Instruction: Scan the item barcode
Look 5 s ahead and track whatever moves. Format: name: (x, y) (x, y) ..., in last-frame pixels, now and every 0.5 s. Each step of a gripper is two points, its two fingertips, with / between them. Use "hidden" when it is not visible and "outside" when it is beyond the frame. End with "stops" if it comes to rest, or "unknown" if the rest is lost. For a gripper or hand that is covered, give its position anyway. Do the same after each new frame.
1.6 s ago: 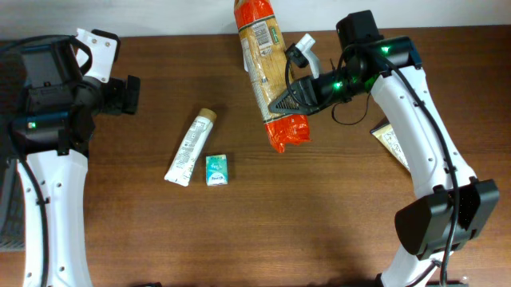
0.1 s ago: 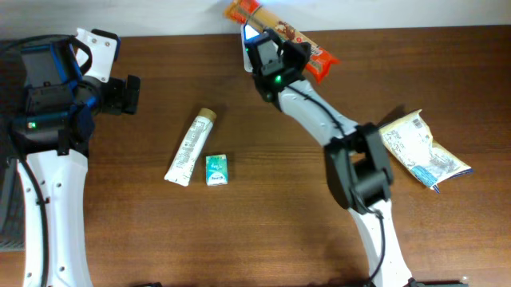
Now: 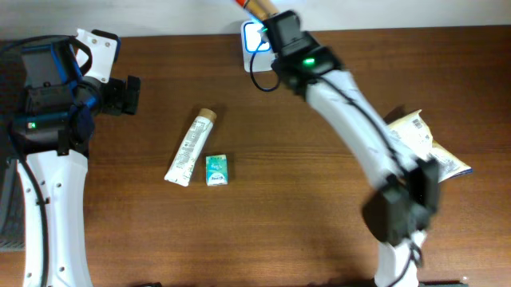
orange spaghetti packet: (267, 14) (314, 65) (361, 115) (377, 132) stops
small teal tissue pack: (216, 170) (216, 170) (216, 170) (226, 149) (239, 117) (291, 68) (285, 9) (267, 30) (265, 33) (332, 104) (350, 149)
right gripper: (265, 19)/(278, 14) (253, 68)/(261, 58) (240, 118)/(245, 102) (240, 127)/(244, 115) (246, 117)/(250, 112) (295, 73)/(298, 69) (280, 18)/(294, 11) (257, 28)/(276, 29) (257, 32)/(274, 32) (323, 106)/(342, 102) (335, 101)/(361, 103)

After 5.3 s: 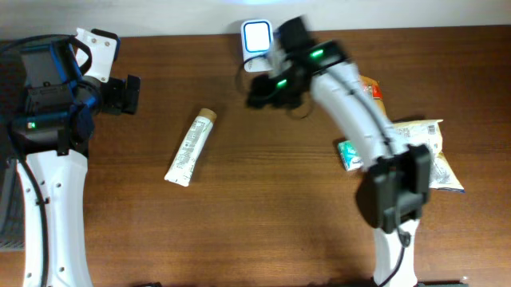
white tube with gold cap: (190, 147) (189, 149) (234, 156) (244, 136) (262, 102) (292, 48) (279, 35) (279, 37) (303, 103) (336, 154) (345, 159)
right gripper: (250, 104)/(254, 86) (184, 153)/(200, 156) (248, 151)/(251, 140) (248, 140)/(251, 131) (259, 114)/(265, 107) (289, 65)/(299, 59) (270, 33)/(286, 41) (269, 34)/(285, 42) (295, 106)/(312, 106) (327, 154)/(347, 153) (352, 128)/(352, 99)

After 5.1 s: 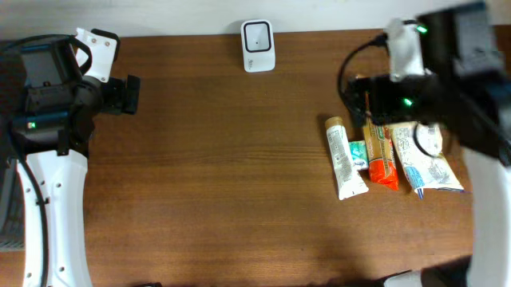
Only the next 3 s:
left gripper: (134, 78)/(131, 112) (134, 78)/(131, 112) (134, 78)/(131, 112) (136, 89)/(133, 123) (138, 100)/(135, 135) (133, 143)/(159, 161) (129, 177)/(178, 183)
right gripper: (356, 121)/(351, 84) (362, 110)/(358, 72) (339, 167)/(388, 152) (337, 175)/(384, 160) (335, 182)/(379, 168) stops

